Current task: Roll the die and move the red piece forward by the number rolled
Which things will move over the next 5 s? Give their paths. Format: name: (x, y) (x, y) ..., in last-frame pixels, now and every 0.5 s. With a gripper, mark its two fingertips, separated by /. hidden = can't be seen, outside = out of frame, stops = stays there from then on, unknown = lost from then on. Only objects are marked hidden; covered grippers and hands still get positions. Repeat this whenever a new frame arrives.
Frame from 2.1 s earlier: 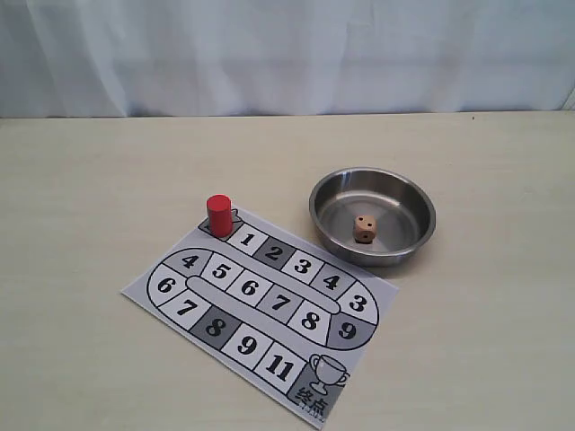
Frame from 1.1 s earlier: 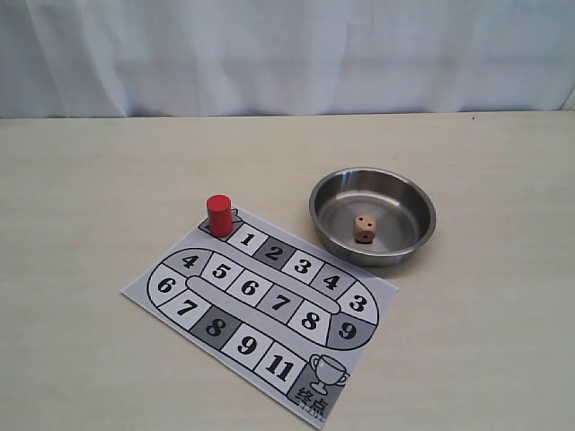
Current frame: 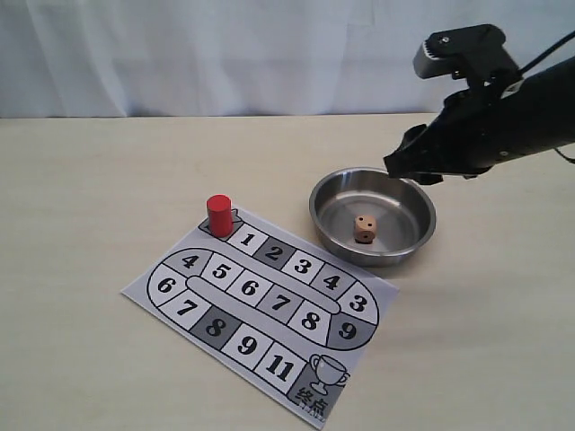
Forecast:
wooden die: (365, 228) (365, 228) (365, 228) (365, 228) (366, 228) (390, 258) (415, 287) (319, 321) (268, 360) (218, 399) (177, 429)
robot's right gripper: (388, 168)/(424, 157) (353, 188)/(386, 185) (349, 207)/(385, 201) (347, 227)/(383, 220) (353, 228)/(374, 225) (447, 217)/(474, 207) (506, 261)/(536, 257) (421, 284)/(483, 272) (457, 273)/(491, 268) (471, 262)/(474, 262) (354, 290)/(357, 287)

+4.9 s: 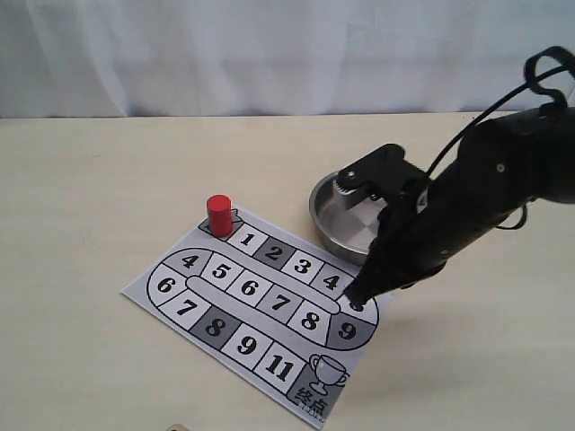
red cylindrical game piece: (219, 215) (219, 215) (219, 215) (219, 215) (219, 215) (219, 215) (219, 215) (219, 215) (219, 215) (226, 216) (249, 219)
robot's right gripper: (375, 277)/(377, 275) (279, 355)/(282, 351) (229, 425)/(231, 420) outside outside outside (197, 255)/(237, 229) (202, 207)/(240, 194) (196, 211)/(233, 200) (208, 213)/(233, 203) (230, 227)/(254, 214)

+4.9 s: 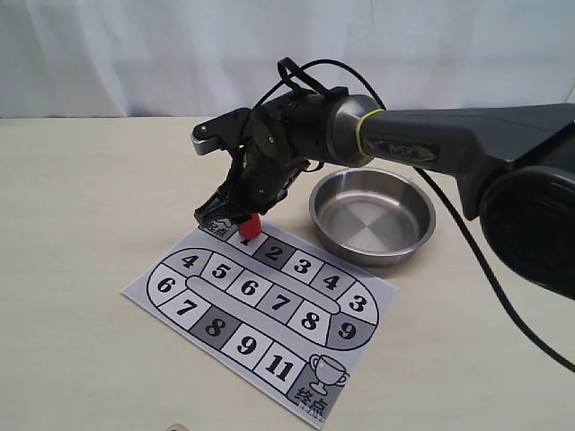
red cylindrical game piece: (247, 218) (258, 223) (268, 229) (277, 235) (284, 244) (290, 252) (305, 263) (313, 264) (321, 265) stops
robot's right gripper: (229, 221)/(253, 208) (231, 221)/(255, 208) (257, 237)/(280, 221) (260, 238)/(282, 222) (272, 247)/(295, 230) (272, 256)/(295, 238) (287, 266)/(311, 248) (303, 255)/(329, 242) (305, 267)/(330, 253) (302, 269)/(333, 252) (300, 247)/(332, 230)

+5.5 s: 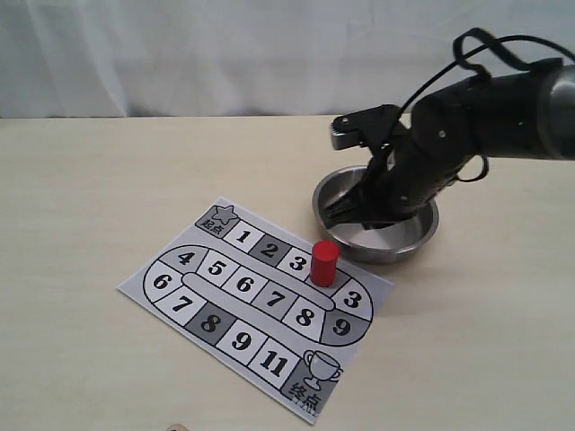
robot's right gripper: (363, 222)/(366, 221) (472, 219)/(475, 219) (486, 215)/(489, 214) (515, 170)/(519, 170) outside outside outside outside outside outside outside

